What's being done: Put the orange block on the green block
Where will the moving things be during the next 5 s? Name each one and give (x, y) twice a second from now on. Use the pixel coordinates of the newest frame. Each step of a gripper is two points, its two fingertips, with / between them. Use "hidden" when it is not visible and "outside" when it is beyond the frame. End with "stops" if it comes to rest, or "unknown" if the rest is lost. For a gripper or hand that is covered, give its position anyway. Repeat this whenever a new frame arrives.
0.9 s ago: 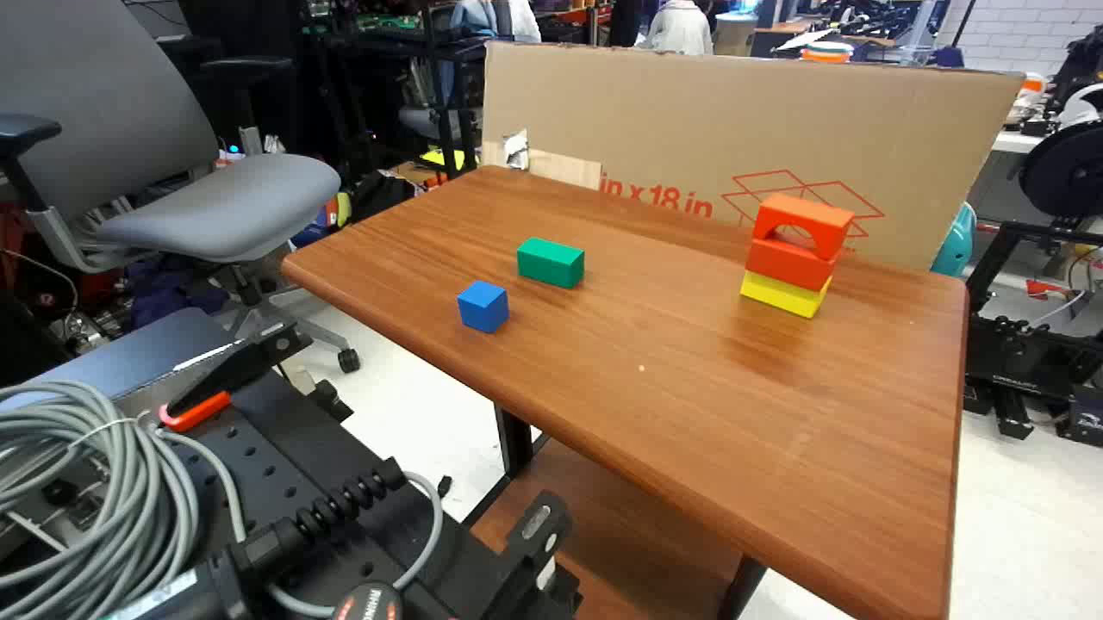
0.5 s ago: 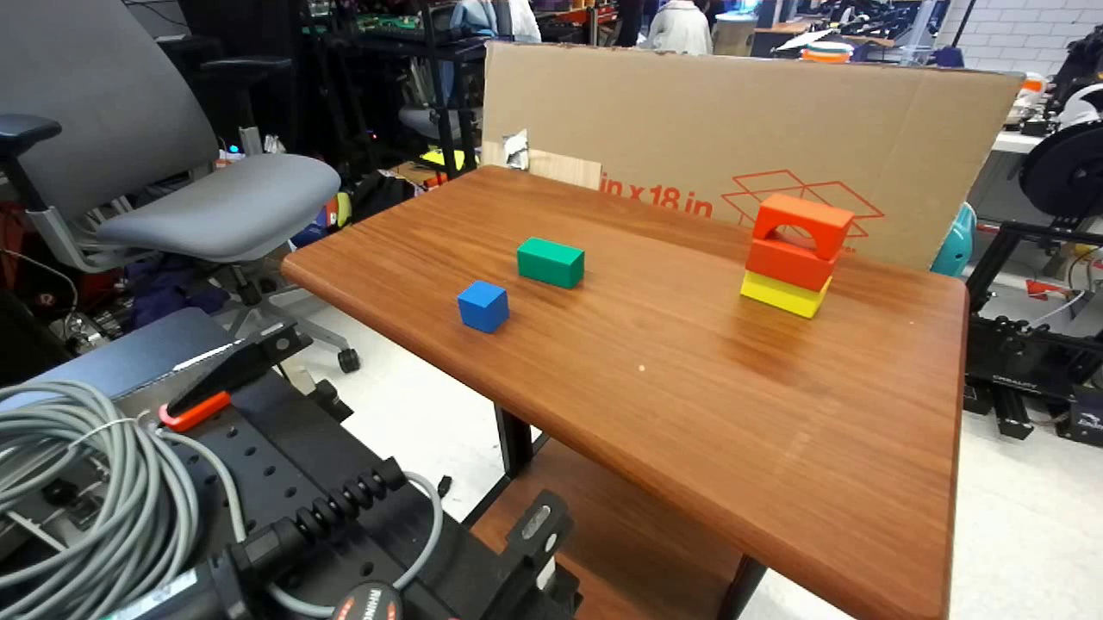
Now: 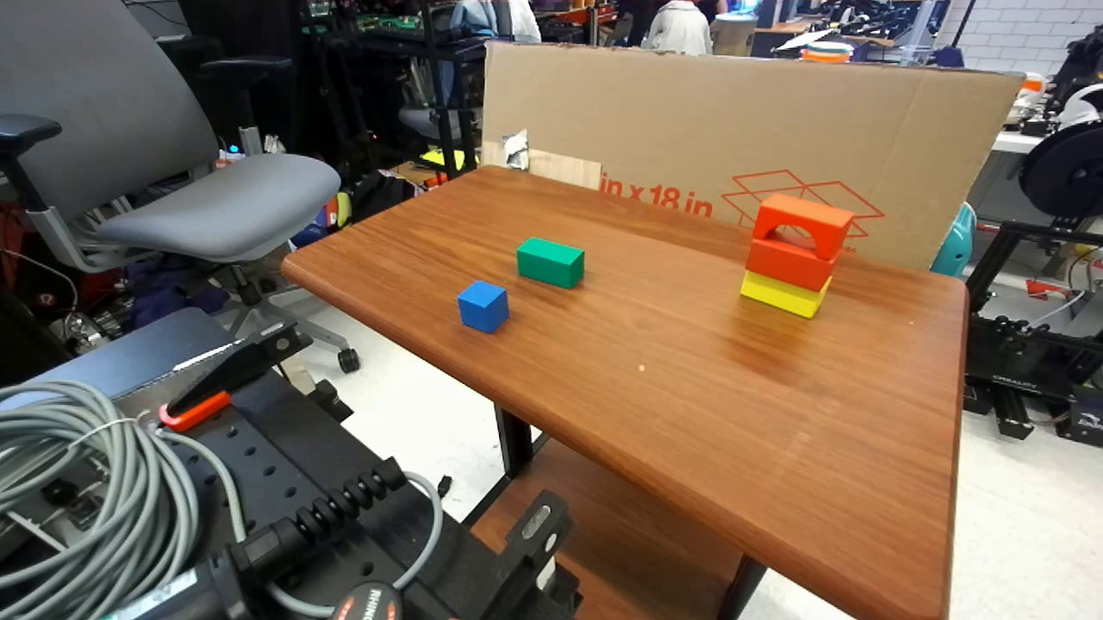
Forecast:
gripper: outside outside outside outside (843, 131)/(662, 115) (854, 229)/(709, 199) (881, 236)/(741, 208) (885, 241)/(751, 215) (871, 240)/(745, 217) (862, 235)/(741, 213) (816, 241)/(738, 226)

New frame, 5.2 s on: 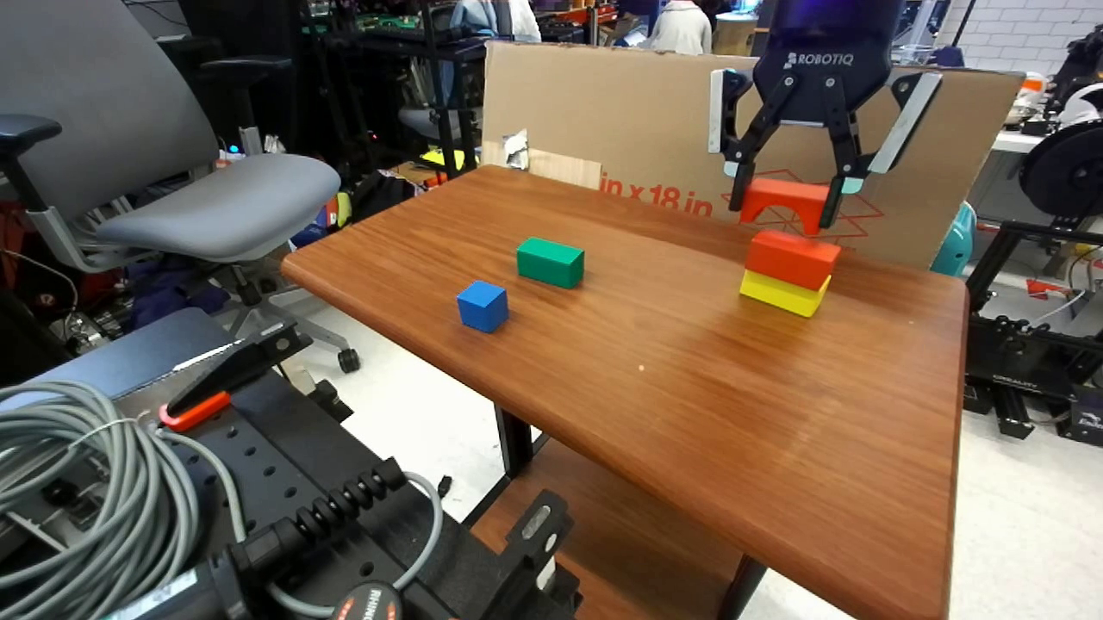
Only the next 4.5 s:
orange arch block: (784, 203) (682, 212) (580, 220) (533, 226) (538, 230) (538, 231) (548, 222) (544, 226) (551, 231) (554, 234)
gripper: (820, 229)/(741, 215) (771, 149)/(689, 141) (597, 223)/(528, 210) (562, 246)/(498, 234) (570, 249)/(507, 236) (567, 251)/(506, 238) (580, 239)/(521, 228) (572, 241)/(515, 231) (578, 247)/(522, 236) (588, 249)/(514, 235)

